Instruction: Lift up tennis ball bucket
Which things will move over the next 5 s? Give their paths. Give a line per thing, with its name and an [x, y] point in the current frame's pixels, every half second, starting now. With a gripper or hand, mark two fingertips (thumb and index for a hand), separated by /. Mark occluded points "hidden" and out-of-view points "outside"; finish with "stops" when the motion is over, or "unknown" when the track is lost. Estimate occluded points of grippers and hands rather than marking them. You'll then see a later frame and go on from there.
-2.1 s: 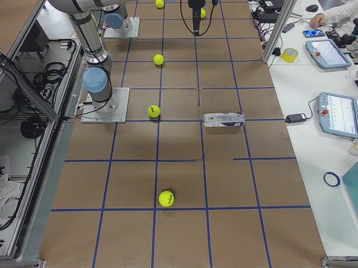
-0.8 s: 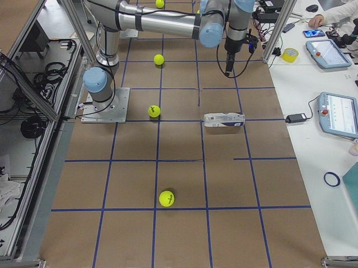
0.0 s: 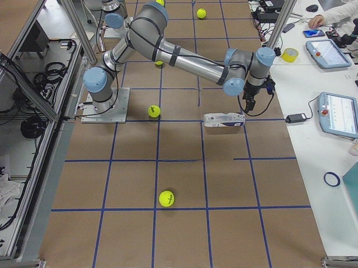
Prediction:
clear tennis ball can with white label: [224, 119] [224, 119] [224, 119] [225, 117] [226, 113] [227, 104] [228, 83] [229, 65] [223, 57] [217, 52] [212, 50]
robot's right gripper: [244, 100]/[246, 112] [241, 111]/[243, 123] [238, 114]/[240, 126] [239, 114]/[241, 126] [239, 115]/[241, 125] [244, 97]/[247, 108] [239, 71]/[247, 79] [230, 53]/[241, 55] [217, 44]/[228, 42] [209, 43]/[219, 41] [204, 40]/[214, 38]

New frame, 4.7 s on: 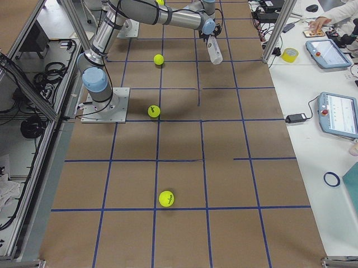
clear tennis ball can with white label: [214, 50] [211, 50] [207, 50] [205, 50] [203, 51] stops
human hand on the left: [314, 28]/[312, 32] [314, 28]/[311, 31] [314, 27]/[311, 29] [314, 27]/[310, 28] [314, 27]/[310, 28] [314, 27]/[310, 28] [315, 27]/[311, 27] [323, 25]/[319, 26] [331, 24]/[327, 25] [336, 23]/[332, 24] outside
robot's left gripper: outside outside outside outside outside outside outside outside outside [198, 8]/[199, 10] [204, 21]/[205, 18]
robot's right gripper: [205, 41]/[215, 39] [203, 40]/[214, 38] [201, 40]/[211, 38] [196, 41]/[207, 40] [195, 42]/[207, 40] [199, 42]/[211, 42] [206, 39]/[219, 42] [200, 26]/[212, 34] [200, 22]/[207, 33] [201, 27]/[203, 38] [202, 28]/[201, 39]

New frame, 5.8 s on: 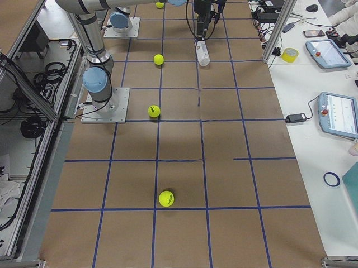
clear tennis ball can with white label: [202, 51] [204, 48] [206, 45] [212, 36] [216, 32] [218, 30] [217, 31] [217, 34] stops
robot's left gripper: [204, 40]/[205, 35] [203, 42]/[204, 40] [207, 36]/[207, 35] [214, 23]/[215, 22] [216, 18]/[216, 18] [217, 20]/[216, 20] [216, 27]/[215, 27] [215, 29]/[214, 29] [218, 21]/[212, 28] [214, 1]/[208, 9] outside

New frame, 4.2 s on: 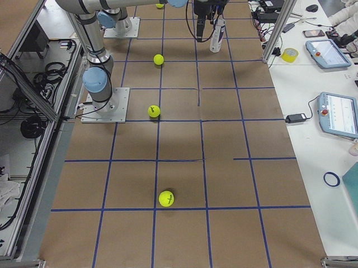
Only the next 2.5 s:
robot's left gripper: [219, 15]/[213, 23] outside/[202, 4] outside outside stops

